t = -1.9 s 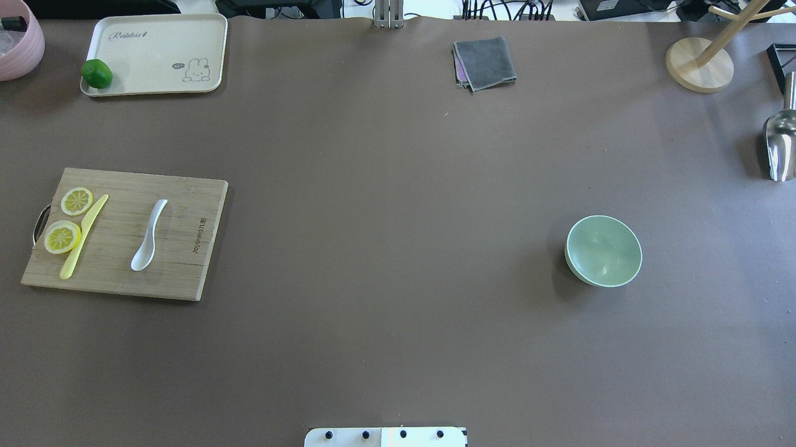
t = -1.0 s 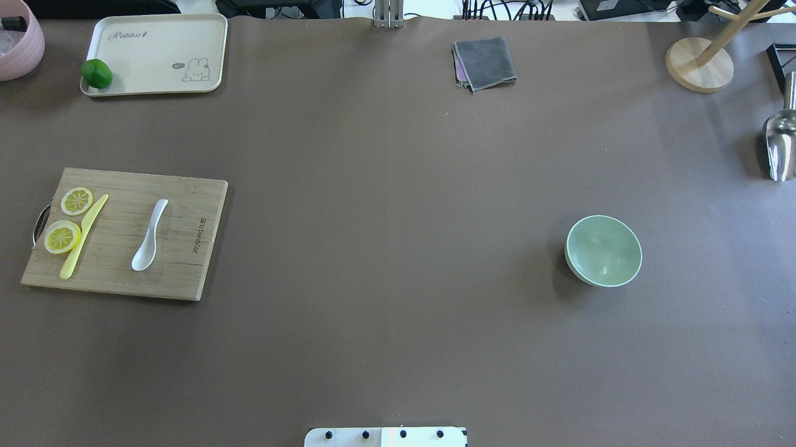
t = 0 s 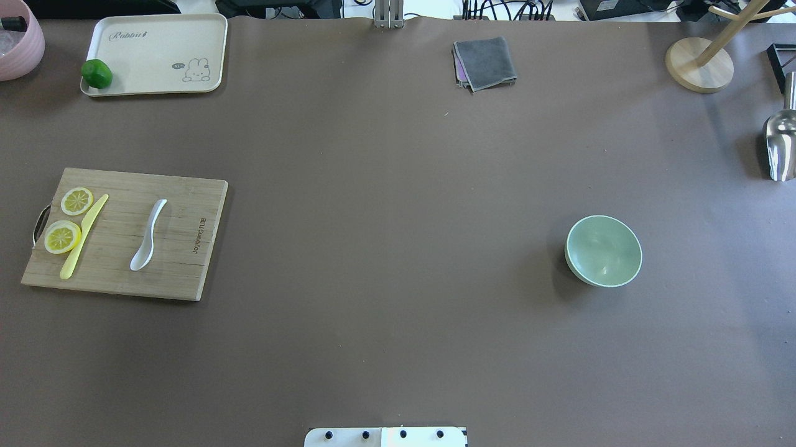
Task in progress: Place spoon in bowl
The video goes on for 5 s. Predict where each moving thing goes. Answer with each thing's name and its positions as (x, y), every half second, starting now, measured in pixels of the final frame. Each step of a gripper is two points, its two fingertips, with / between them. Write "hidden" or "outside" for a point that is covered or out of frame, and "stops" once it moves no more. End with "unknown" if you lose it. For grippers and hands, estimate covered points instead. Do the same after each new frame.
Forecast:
light green bowl: (603, 251) (603, 251) (603, 251) (603, 251) (597, 252) (554, 237) (468, 237) (422, 243) (390, 248) stops
white ceramic spoon: (147, 240) (148, 240) (150, 240) (148, 240) (149, 240) (149, 240) (148, 240) (148, 240) (150, 239) (195, 231) (290, 225)
robot's left gripper: outside outside outside/(10, 163) (20, 165)/(67, 168) (37, 162)/(84, 165) (76, 170)/(114, 171) (120, 193)/(155, 194) (136, 212)/(168, 215) (153, 220)/(165, 221) (174, 210)/(181, 211) (292, 206)/(300, 205)
robot's right gripper: outside (766, 183)/outside (676, 219)/(714, 215) (636, 241)/(666, 235) (617, 252)/(636, 248) (573, 237)/(575, 237) (479, 246)/(481, 246) (432, 253)/(434, 253) (424, 255)/(427, 255) (424, 230)/(461, 238) (513, 197)/(556, 205)

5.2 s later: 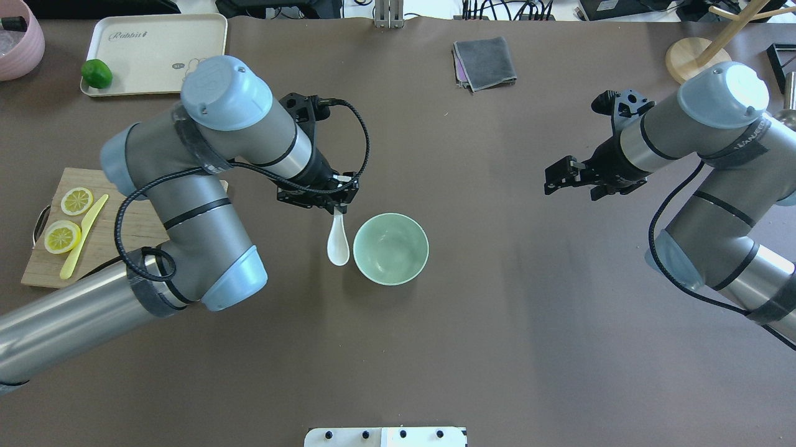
white ceramic spoon: (338, 230) (388, 233) (393, 236) stops
robot's left gripper: (333, 208)/(341, 208) (385, 215)/(394, 214) (292, 187)/(337, 187) (123, 146)/(172, 158) outside outside outside outside outside outside outside
robot's right gripper: (544, 191)/(587, 196) (564, 187)/(606, 192) (612, 178)/(655, 181) (743, 169)/(785, 166) outside outside stops

